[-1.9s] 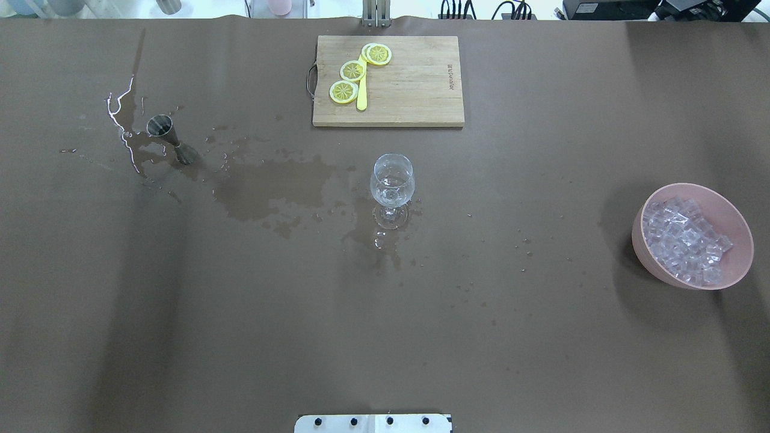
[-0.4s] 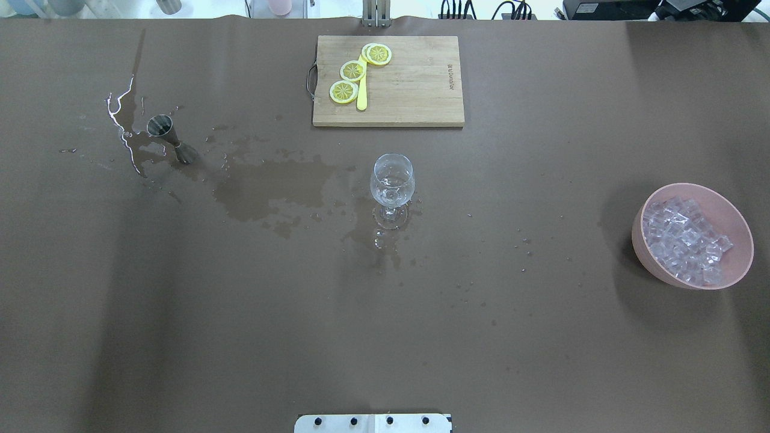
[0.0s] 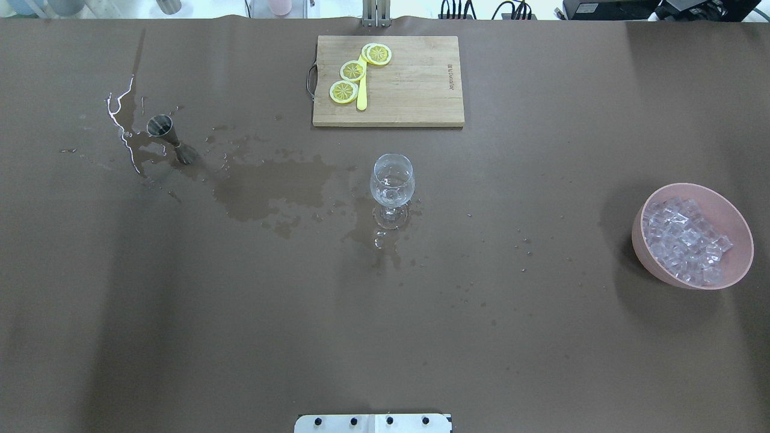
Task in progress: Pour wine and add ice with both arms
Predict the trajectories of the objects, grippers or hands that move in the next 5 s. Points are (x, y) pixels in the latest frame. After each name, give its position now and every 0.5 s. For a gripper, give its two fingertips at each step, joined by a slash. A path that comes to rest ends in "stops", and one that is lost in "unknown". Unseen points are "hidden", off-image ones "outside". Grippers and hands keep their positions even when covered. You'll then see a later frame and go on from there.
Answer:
robot's left gripper: outside outside outside outside/(34, 147) (55, 134)/(94, 151) (94, 142)/(132, 160) (133, 153)/(169, 169) (140, 136)/(180, 150) (156, 130)/(195, 144) stops

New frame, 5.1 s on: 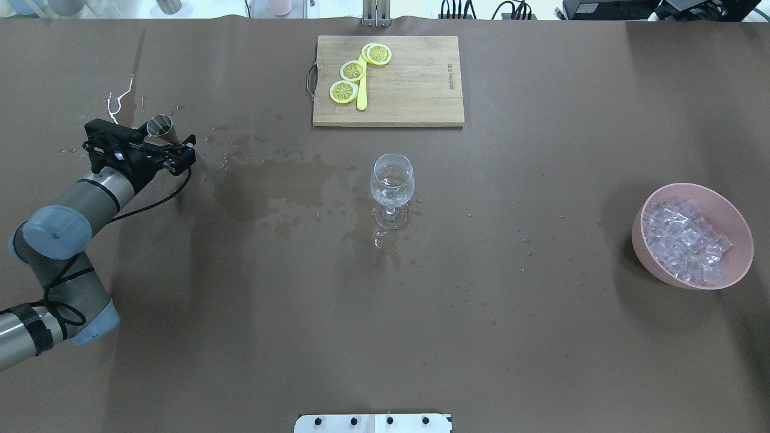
steel jigger: (170, 138) (170, 138) (170, 137) (179, 123) (188, 110) (196, 103) (207, 102) (219, 96) (227, 90) (237, 94) (262, 103)
robot's left gripper: (154, 126)/(194, 138) (154, 123)/(193, 134) (168, 124)/(187, 129) (178, 122)/(187, 124) (196, 100)/(205, 102) (210, 88)/(218, 90) (218, 92)/(227, 94) (228, 89)/(237, 93) (236, 78)/(245, 83) (243, 82)/(252, 88) (279, 91)/(288, 99)

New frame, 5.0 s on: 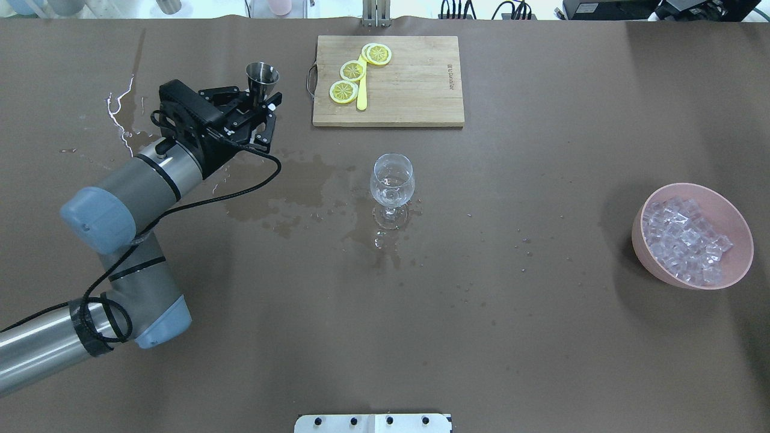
steel jigger: (260, 102) (302, 119) (334, 140) (349, 145) (352, 144) (350, 141) (347, 135) (348, 137) (349, 138) (342, 135) (286, 104)
robot's left gripper: (278, 91)/(287, 98) (314, 105)/(323, 114) (341, 128)/(349, 138) (356, 132)/(362, 142) (355, 127)/(359, 137) (355, 122)/(358, 132) (351, 115)/(352, 125) (351, 120)/(352, 130) (358, 121)/(358, 131) (341, 108)/(346, 119) (289, 90)/(301, 96)

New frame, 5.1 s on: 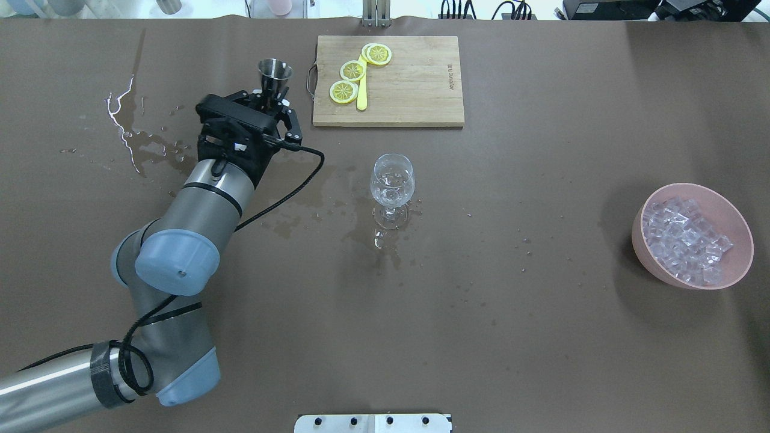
steel jigger: (273, 97) (193, 101) (139, 84) (118, 77) (108, 76) (110, 79) (113, 82) (112, 77) (110, 69) (116, 67) (117, 67)
robot's left gripper: (274, 86)/(285, 91) (195, 91)/(206, 92) (130, 72)/(141, 72) (112, 61)/(122, 61) (106, 68)/(116, 68) (109, 76)/(118, 76) (113, 82)/(122, 81) (113, 83)/(129, 82) (113, 85)/(136, 83) (108, 83)/(147, 81) (79, 68)/(119, 69)

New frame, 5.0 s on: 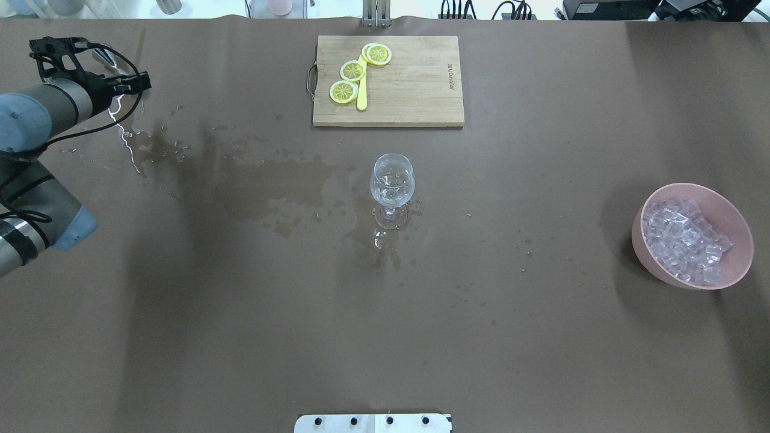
clear ice cube: (689, 238) (689, 238) (689, 238) (689, 238) (689, 238) (689, 238) (690, 239) (674, 227) (615, 193) (519, 181) (425, 170)
robot's left gripper: (82, 69)/(122, 69) outside/(37, 63) outside/(0, 82) outside outside outside outside outside outside outside outside
robot's right gripper: outside outside outside (702, 232)/(739, 210) (686, 243)/(718, 222) (677, 238)/(706, 219) (688, 235)/(696, 230) (681, 231)/(689, 225) (603, 170)/(613, 165) (492, 162)/(504, 159) (407, 168)/(420, 167)

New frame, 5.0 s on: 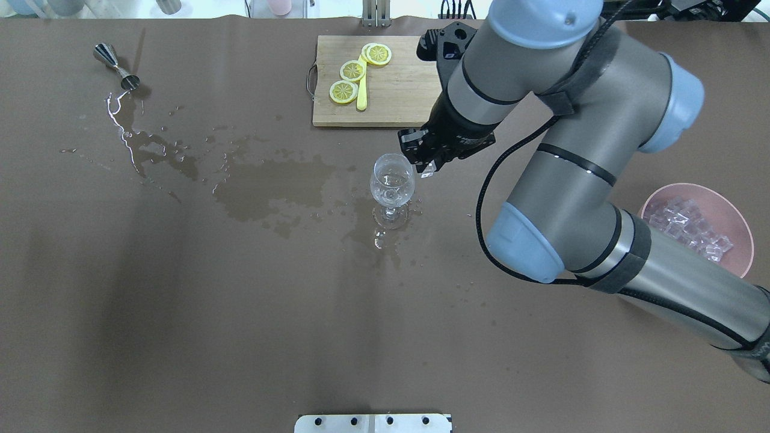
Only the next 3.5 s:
clear ice cube: (427, 170) (393, 175) (393, 181) (392, 189) stops
robot's right gripper: (409, 168)/(422, 166) (381, 169)/(394, 168) (379, 166)/(400, 165) (400, 153)/(452, 149) (580, 121)/(627, 111) (755, 123)/outside outside outside

